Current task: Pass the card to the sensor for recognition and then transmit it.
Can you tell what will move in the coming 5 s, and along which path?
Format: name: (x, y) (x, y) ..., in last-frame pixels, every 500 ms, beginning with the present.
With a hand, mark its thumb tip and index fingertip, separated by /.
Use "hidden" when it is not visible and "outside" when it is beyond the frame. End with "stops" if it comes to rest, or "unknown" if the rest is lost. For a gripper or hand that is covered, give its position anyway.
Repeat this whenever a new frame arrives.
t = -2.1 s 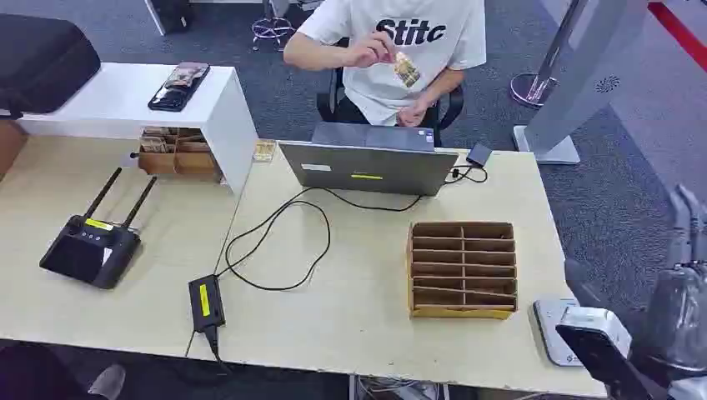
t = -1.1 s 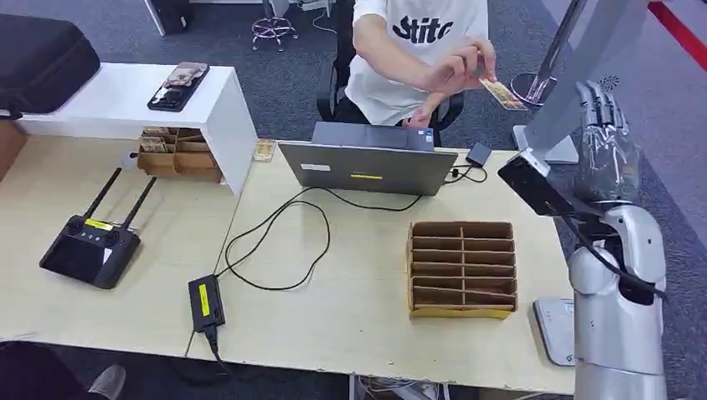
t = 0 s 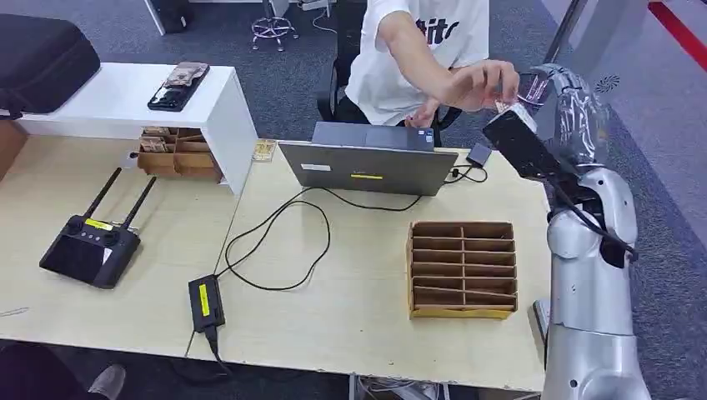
yellow picture card: (517, 118) (515, 108) (513, 110) (509, 117) (526, 106) (545, 114) (589, 146) (628, 200) (632, 248) (619, 290) (593, 309)
robot hand: (519, 122)/(531, 70) (524, 116)/(520, 101) (524, 117)/(523, 89) (524, 119)/(527, 72) (530, 115)/(530, 97) (549, 123)/(550, 105) (591, 154)/(594, 135) (629, 207)/(635, 192) (633, 255)/(640, 242) (620, 298)/(629, 285) (596, 315)/(603, 303)
human hand on the left: (497, 104)/(509, 101) (494, 95)/(500, 90) (490, 102)/(496, 96) (485, 114)/(493, 108) (492, 102)/(506, 90) (392, 100)/(403, 95) (366, 125)/(372, 128) stops
human hand on the right: (408, 118)/(407, 126) (405, 118)/(405, 126) (406, 119)/(405, 126) (407, 119)/(405, 126) (407, 119)/(405, 126) (396, 118)/(398, 126) (387, 118)/(390, 126) (397, 119)/(398, 127) stops

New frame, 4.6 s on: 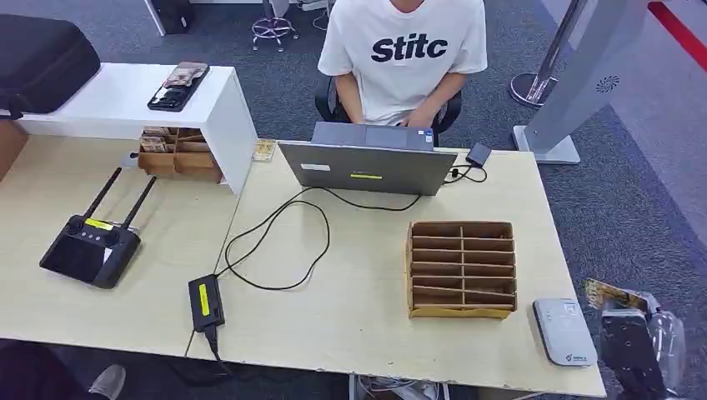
yellow picture card: (616, 298) (588, 311) (559, 324) (571, 327) (580, 329) (575, 325) (592, 308) (602, 274) (579, 215) (551, 149) (530, 108)
robot hand: (617, 306)/(626, 294) (590, 317)/(597, 306) (563, 328)/(568, 317) (575, 331)/(580, 321) (583, 332)/(589, 324) (580, 329)/(586, 321) (594, 314)/(603, 304) (598, 279)/(614, 268) (576, 220)/(590, 206) (549, 155)/(560, 137) (531, 115)/(538, 95)
human hand on the left: (363, 126)/(370, 129) (363, 126)/(370, 129) (363, 126)/(370, 129) (363, 126)/(370, 129) (364, 126)/(370, 129) (364, 124)/(372, 128) (363, 126)/(370, 129) (363, 126)/(370, 129) (393, 114)/(397, 123) (429, 99)/(431, 114) (488, 97)/(497, 99)

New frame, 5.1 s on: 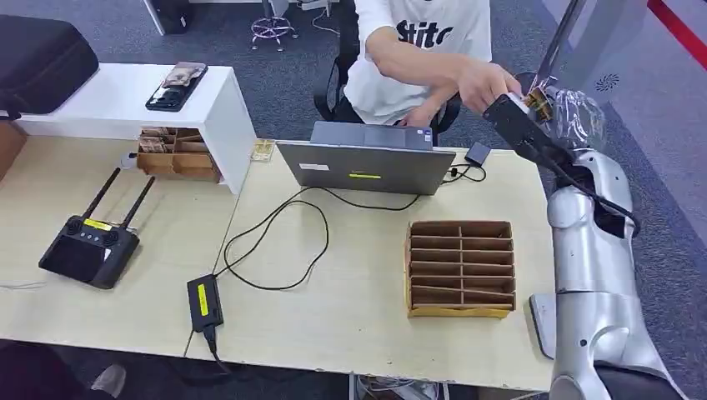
yellow picture card: (528, 107) (511, 106) (293, 137) (264, 145) (263, 148) (262, 151) (259, 151) (286, 133) (432, 75) (479, 248) (483, 297)
stack of picture cards: (263, 151) (263, 151) (263, 151) (263, 151) (263, 151) (263, 151) (259, 151) (286, 134) (455, 124) (515, 156) (521, 165)
picture card: hidden hidden hidden hidden hidden hidden hidden hidden (488, 120) (515, 155) (521, 164)
robot hand: (529, 114)/(537, 94) (520, 114)/(526, 93) (515, 103)/(546, 50) (527, 166)/(595, 97) (542, 240)/(649, 159) (548, 273)/(668, 193) (549, 277)/(671, 199) (542, 275)/(651, 202) (523, 272)/(606, 199) (509, 273)/(574, 202) (501, 272)/(555, 204)
human hand on the left: (506, 101)/(520, 94) (489, 104)/(498, 97) (295, 123)/(287, 125) (269, 132)/(258, 135) (270, 139)/(258, 143) (271, 139)/(259, 145) (267, 141)/(257, 146) (289, 119)/(277, 123) (424, 77)/(429, 66) (478, 244)/(491, 249) (486, 289)/(486, 312)
human hand on the right: (399, 120)/(400, 128) (401, 120)/(402, 128) (399, 120)/(400, 128) (398, 120)/(400, 128) (398, 119)/(400, 128) (398, 119)/(400, 128) (393, 118)/(398, 127) (392, 117)/(398, 126) (484, 114)/(477, 135) (530, 147)/(533, 169) (536, 155)/(543, 177)

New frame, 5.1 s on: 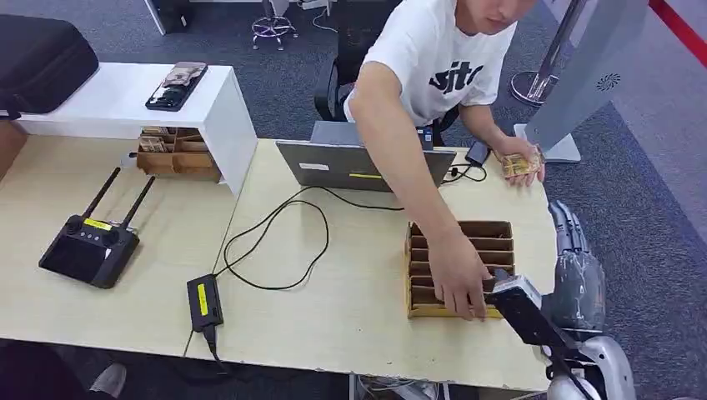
stack of picture cards: (520, 165) (515, 105) (526, 146) (527, 155) (526, 154) (494, 142) (455, 127) (415, 112) (412, 109) (409, 106) (391, 111)
picture card: (520, 164) (502, 124) (450, 262) (436, 286) stops
robot hand: (499, 272)/(551, 204) (498, 273)/(548, 206) (496, 275)/(544, 207) (512, 302)/(565, 227) (519, 325)/(560, 254) (508, 327)/(540, 260) (493, 324)/(518, 260) (477, 322)/(496, 261) (479, 311)/(492, 266) (481, 300)/(488, 271) (483, 290)/(485, 278)
human hand on the left: (486, 290)/(483, 316) (497, 124)/(508, 133) (434, 259)/(444, 268) (420, 284)/(429, 292) (424, 284)/(423, 294) (421, 231)/(419, 245) (415, 164)/(415, 181) (410, 97)/(411, 118) (409, 98)/(410, 119) (407, 99)/(409, 119) (391, 105)/(393, 123)
human hand on the right: (536, 155)/(542, 177) (525, 99)/(518, 117) (535, 141)/(540, 152) (536, 148)/(545, 158) (534, 148)/(544, 158) (502, 134)/(508, 146) (462, 117)/(463, 130) (422, 99)/(418, 115) (419, 102)/(415, 117) (415, 105)/(412, 118) (412, 108)/(411, 120)

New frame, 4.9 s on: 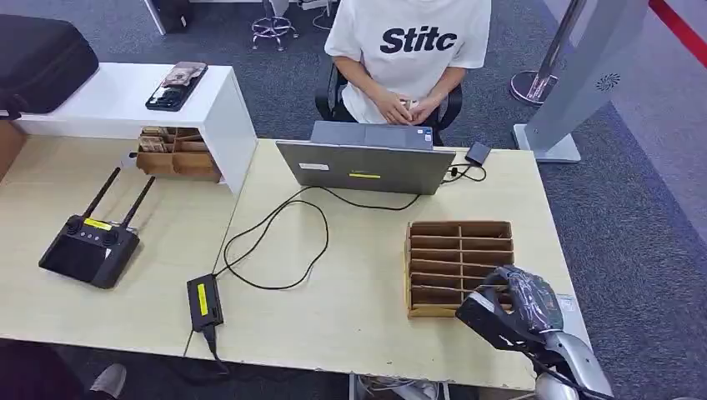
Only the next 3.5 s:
yellow picture card: (484, 296) (494, 284) (503, 264) (508, 208) (507, 141) (494, 131) (333, 102) (265, 151)
stack of picture cards: (408, 106) (327, 130) (262, 149) stops
robot hand: (482, 293)/(484, 281) (490, 279)/(489, 268) (498, 257)/(495, 248) (500, 200)/(502, 189) (501, 139)/(497, 126) (492, 133)/(494, 113) (462, 151)/(487, 67) (488, 277)/(589, 193)
human hand on the left: (407, 101)/(410, 119) (330, 123)/(325, 136) (286, 133)/(274, 143) (382, 105)/(369, 123) (493, 118)/(477, 136) (477, 129)/(487, 119) (334, 91)/(330, 102) (270, 147)/(258, 150)
human hand on the right: (413, 107)/(411, 119) (406, 113)/(411, 122) (402, 119)/(412, 125) (407, 122)/(416, 127) (413, 123)/(419, 128) (416, 123)/(422, 129) (411, 122)/(419, 128) (418, 122)/(421, 128)

